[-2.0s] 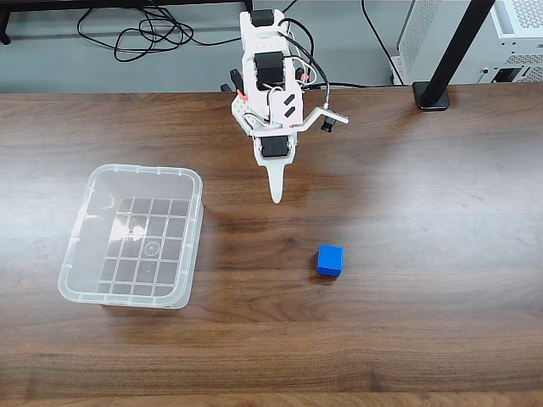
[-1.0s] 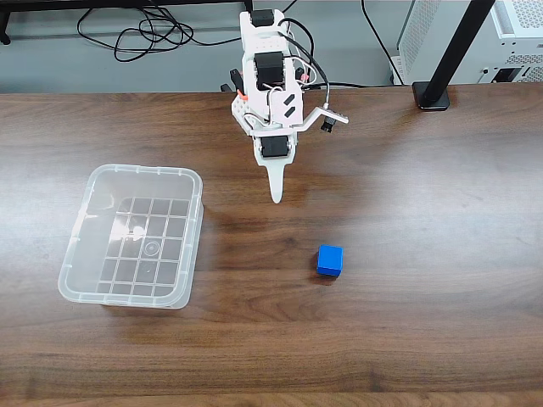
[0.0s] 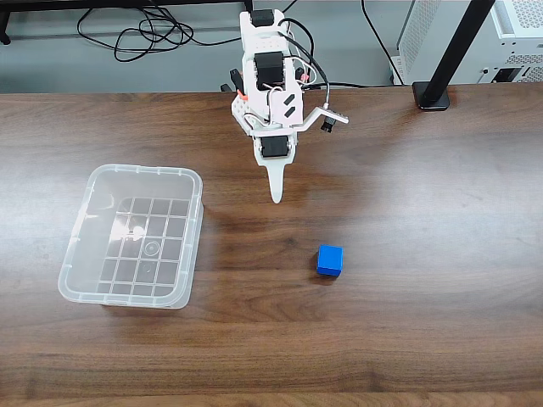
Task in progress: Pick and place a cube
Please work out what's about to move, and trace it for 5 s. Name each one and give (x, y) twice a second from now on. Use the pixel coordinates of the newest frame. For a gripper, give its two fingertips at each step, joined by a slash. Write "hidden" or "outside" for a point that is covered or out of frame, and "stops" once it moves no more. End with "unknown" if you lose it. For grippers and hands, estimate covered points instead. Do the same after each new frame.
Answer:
blue cube: (329, 260) (329, 260) (329, 260) (329, 260) (329, 260) (326, 259) (323, 257) (320, 256) (222, 232) (172, 235) (139, 247)
white robot gripper: (277, 202)/(277, 199) (281, 205)/(283, 199) (293, 212)/(298, 197) (305, 252)/(310, 224) (317, 285)/(322, 245) (319, 285)/(324, 248) (318, 277)/(322, 248) (317, 269)/(321, 248) (211, 246)/(226, 225) (148, 239)/(174, 215) (103, 237)/(138, 211)

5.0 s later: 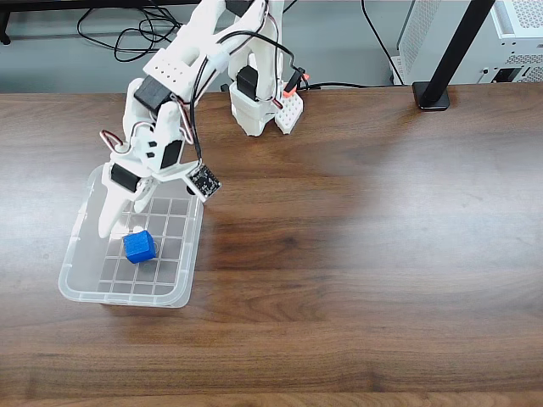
white robot gripper: (103, 237)/(138, 211) (227, 181)/(229, 177) (263, 208)/(263, 204) (292, 209)/(292, 206) (285, 208)/(285, 205) (282, 208)/(282, 204) (281, 205)/(281, 202) (279, 200)/(279, 197) stops

